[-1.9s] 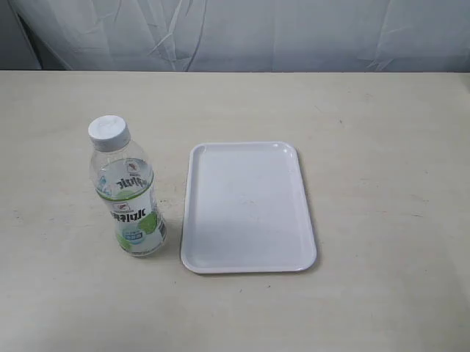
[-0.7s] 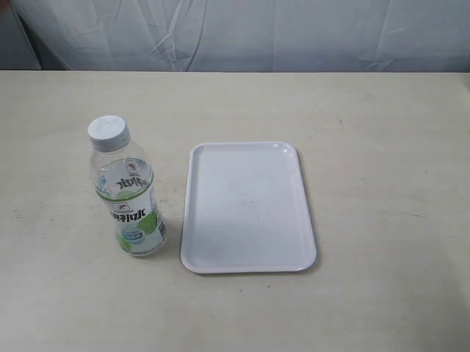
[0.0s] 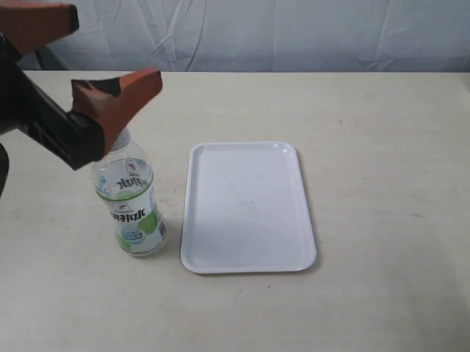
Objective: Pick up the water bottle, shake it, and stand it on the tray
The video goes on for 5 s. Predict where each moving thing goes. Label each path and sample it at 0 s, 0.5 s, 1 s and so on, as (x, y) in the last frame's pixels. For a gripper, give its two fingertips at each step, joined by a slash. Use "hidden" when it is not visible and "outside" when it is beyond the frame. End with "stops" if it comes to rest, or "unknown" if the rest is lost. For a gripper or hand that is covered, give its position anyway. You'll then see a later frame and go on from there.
clear water bottle with white cap: (128, 188) (128, 188) (128, 188) (128, 187) (129, 183) (130, 178) (145, 146) (210, 74) (214, 121) (193, 92) (187, 84)
black gripper with orange fingers: (159, 78)/(76, 17) (122, 103)/(50, 64) (147, 125)/(88, 87) (167, 147)/(114, 109) (167, 165)/(116, 130) (167, 182)/(117, 151) (185, 155)/(132, 124) (257, 90)/(204, 51) (253, 146)/(218, 99) (233, 110)/(187, 81) (227, 98)/(175, 79)

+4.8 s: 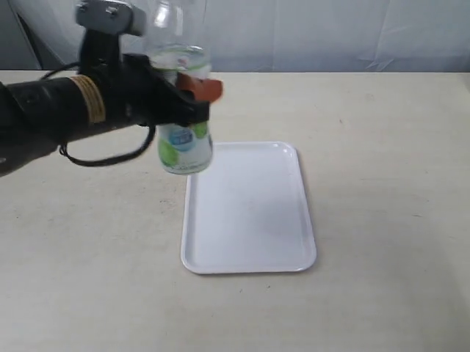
clear water bottle with white cap: (181, 74) (197, 99) (214, 124) (228, 147) (228, 149) (235, 157) (237, 160) stops
black gripper with orange fingers: (221, 89)/(167, 70) (235, 113)/(186, 91) (250, 137)/(205, 112) (263, 160)/(222, 130) (262, 160)/(221, 132) (271, 170)/(228, 135) (277, 174)/(232, 134) (283, 141)/(237, 97) (250, 75)/(209, 37) (78, 67)/(40, 28) outside

